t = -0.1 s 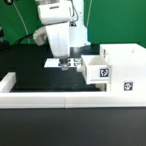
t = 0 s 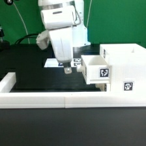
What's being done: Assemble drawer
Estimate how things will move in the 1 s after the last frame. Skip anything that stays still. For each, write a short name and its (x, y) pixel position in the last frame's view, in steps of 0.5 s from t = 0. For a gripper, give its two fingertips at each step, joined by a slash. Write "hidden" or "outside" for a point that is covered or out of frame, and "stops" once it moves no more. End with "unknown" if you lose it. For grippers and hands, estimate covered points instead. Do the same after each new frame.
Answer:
white drawer with knob: (97, 69) (104, 69) (120, 69)
gripper: (66, 70)/(65, 62) (78, 75)/(78, 67) (95, 75)/(94, 66)

